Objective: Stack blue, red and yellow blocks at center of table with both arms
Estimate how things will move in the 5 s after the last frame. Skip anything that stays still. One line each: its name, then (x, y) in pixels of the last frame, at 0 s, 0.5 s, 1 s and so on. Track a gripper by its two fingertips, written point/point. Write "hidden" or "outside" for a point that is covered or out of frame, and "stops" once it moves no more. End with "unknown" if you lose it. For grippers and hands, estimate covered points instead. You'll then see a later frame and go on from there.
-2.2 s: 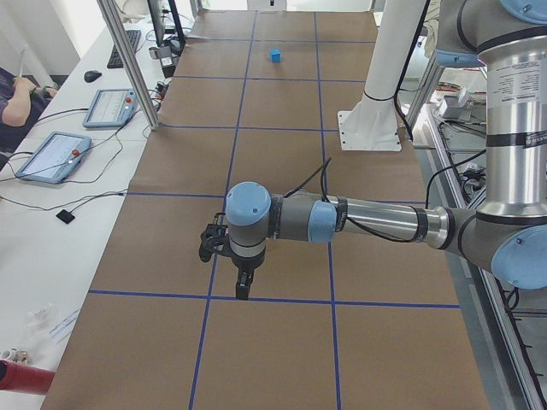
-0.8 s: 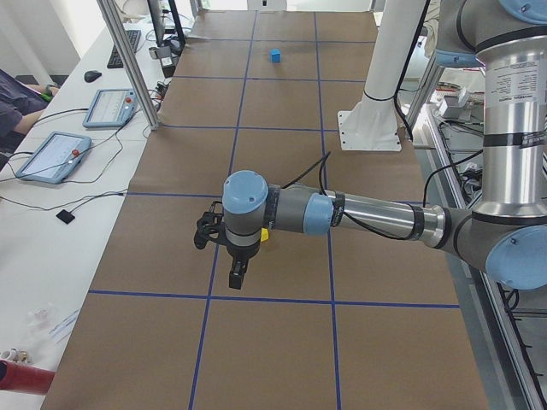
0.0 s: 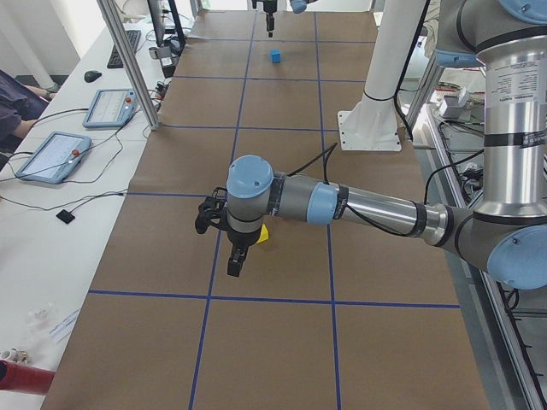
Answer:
blue block: (275, 56) (275, 56) (275, 56) (275, 56) (272, 55) (265, 54) (257, 63) (250, 90) (254, 102) (258, 114) (261, 123)
robot's right gripper: (271, 38)/(269, 33) (277, 50)/(275, 44) (279, 56)/(276, 50) (279, 59)/(276, 52) (276, 60)/(273, 55) (271, 56)/(269, 52) (255, 65)/(253, 61) (248, 97)/(248, 91) (254, 122)/(256, 115) (257, 126)/(258, 119) (259, 128)/(261, 121)

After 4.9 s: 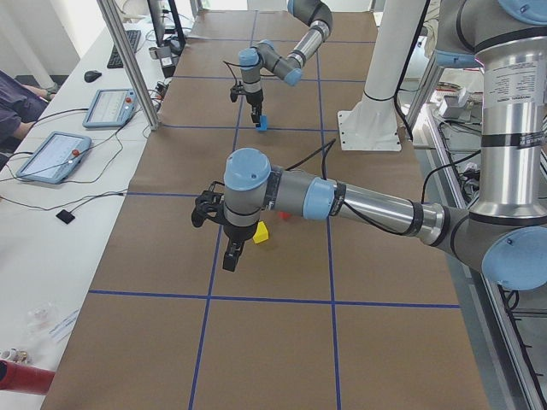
red block: (285, 208) (285, 208) (285, 208) (285, 208) (285, 208) (285, 208) (285, 207) (285, 192) (285, 177) (282, 160) (274, 139)
robot's left gripper: (231, 267)/(242, 238) (231, 266)/(242, 237) (238, 224)/(243, 199) (263, 199)/(258, 178) (281, 206)/(273, 188) (282, 210)/(274, 193) (283, 216)/(276, 200) (282, 215)/(277, 204) (287, 200)/(284, 190) (275, 152)/(275, 144) (264, 117)/(266, 111)
robot's right gripper: (259, 128)/(260, 121) (257, 127)/(260, 116) (250, 104)/(253, 94) (248, 77)/(248, 67) (246, 64)/(245, 55) (247, 63)/(245, 54) (246, 63)/(245, 54) (246, 63)/(245, 54) (246, 62)/(245, 53) (244, 54)/(243, 45) (246, 42)/(245, 34)

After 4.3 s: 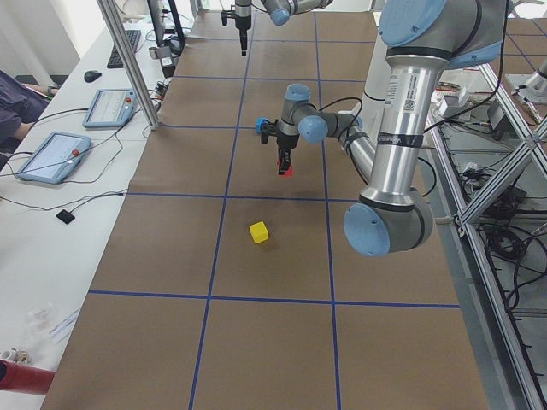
red block: (285, 168) (277, 147) (269, 126) (263, 111) (262, 112) (262, 113) stops
robot's left gripper: (281, 174)/(280, 166) (268, 123)/(269, 116) (259, 116)/(262, 109) (258, 118)/(260, 111) (257, 119)/(259, 112) (257, 120)/(259, 113) (258, 121)/(260, 114) (256, 121)/(258, 114) (256, 122)/(258, 115) (257, 123)/(258, 116) (258, 123)/(260, 110)
robot's right gripper: (244, 58)/(244, 49) (245, 46)/(244, 38) (248, 38)/(247, 30) stops

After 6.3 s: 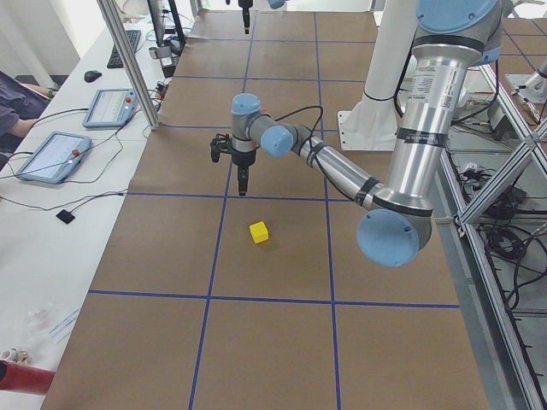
yellow block: (259, 232) (259, 232) (259, 232) (259, 232) (259, 232) (259, 229) (259, 204) (260, 171) (259, 120) (259, 113) (259, 107)
robot's left gripper: (242, 196)/(243, 178) (244, 231)/(239, 211) (245, 237)/(238, 218) (253, 239)/(247, 221) (257, 243)/(251, 225) (260, 241)/(255, 223) (263, 228)/(260, 218) (257, 177)/(256, 168) (260, 123)/(261, 115) (260, 108)/(262, 100) (259, 107)/(260, 100)

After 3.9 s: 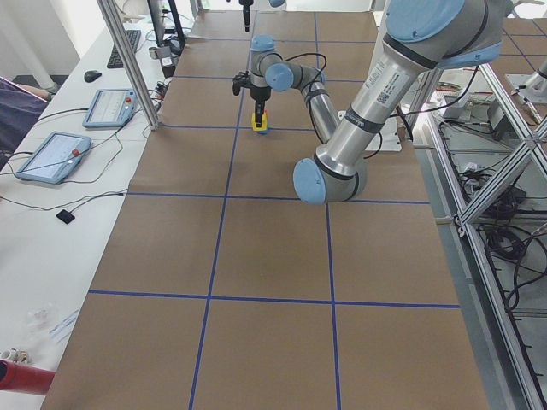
yellow block: (259, 121) (259, 115) (259, 108) (260, 104) (261, 106) stops
robot's left gripper: (258, 130)/(259, 122) (261, 109)/(262, 102) (259, 107)/(260, 100) (259, 110)/(260, 103) (262, 113)/(263, 106) (263, 114)/(264, 107) (263, 113)/(264, 104) (262, 112)/(264, 100) (260, 97)/(262, 84) (254, 142)/(262, 127) (243, 222)/(257, 202)
robot's right gripper: (248, 33)/(247, 26) (248, 33)/(247, 25) (248, 33)/(248, 26) (248, 33)/(248, 26) (248, 34)/(248, 26) (248, 34)/(248, 26) (248, 34)/(248, 26) (248, 34)/(248, 26) (248, 29)/(247, 21) (251, 20)/(251, 12) (258, 16)/(258, 7)

